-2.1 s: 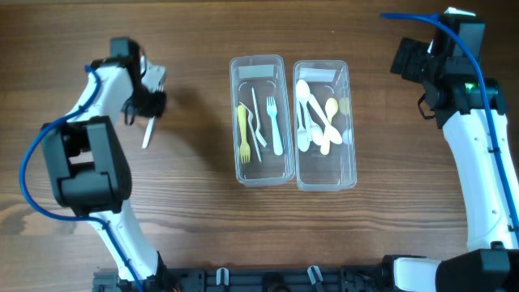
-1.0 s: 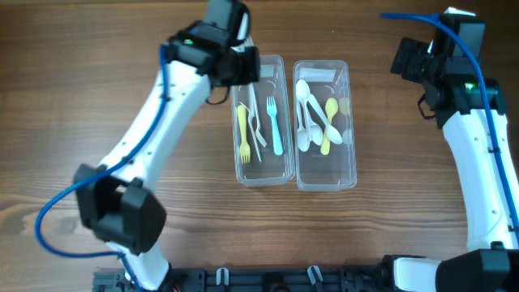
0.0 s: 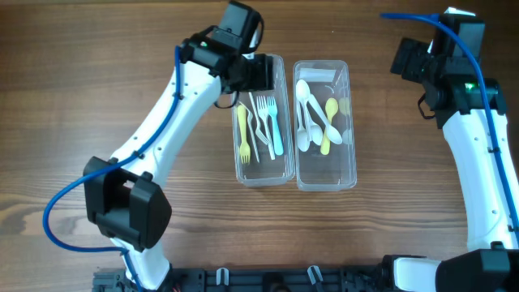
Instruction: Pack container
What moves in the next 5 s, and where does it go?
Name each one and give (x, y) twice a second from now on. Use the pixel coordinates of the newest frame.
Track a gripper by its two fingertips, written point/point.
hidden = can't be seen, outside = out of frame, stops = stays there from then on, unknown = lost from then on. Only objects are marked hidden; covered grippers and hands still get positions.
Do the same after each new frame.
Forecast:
robot's left gripper: (243, 81)/(269, 79) (152, 93)/(182, 87) (110, 111)/(143, 98) (87, 140)/(122, 120) stops
robot's right gripper: (407, 51)/(454, 61) (407, 51)/(454, 61) (407, 50)/(454, 61) (407, 50)/(454, 61) (407, 50)/(454, 61) (407, 50)/(454, 61) (407, 50)/(454, 61) (403, 96)/(460, 102) (397, 140)/(450, 143) (380, 146)/(426, 145) (370, 148)/(414, 146)

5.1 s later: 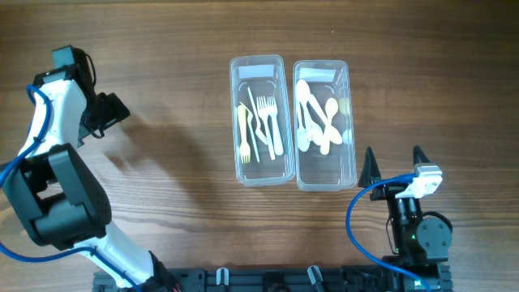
robot's left gripper: (85, 141)/(120, 121) (85, 141)/(120, 121) (85, 141)/(120, 121) (85, 141)/(120, 121) (58, 110)/(101, 84) (33, 157)/(85, 126) (61, 182)/(107, 153) (100, 164)/(137, 146) (117, 171)/(151, 155) (127, 172)/(160, 158) (123, 169)/(160, 157)

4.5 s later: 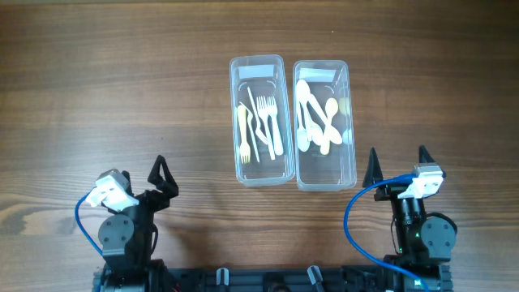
robot's left gripper: (127, 172)/(160, 158) (123, 169)/(160, 157) (119, 164)/(164, 161) stops

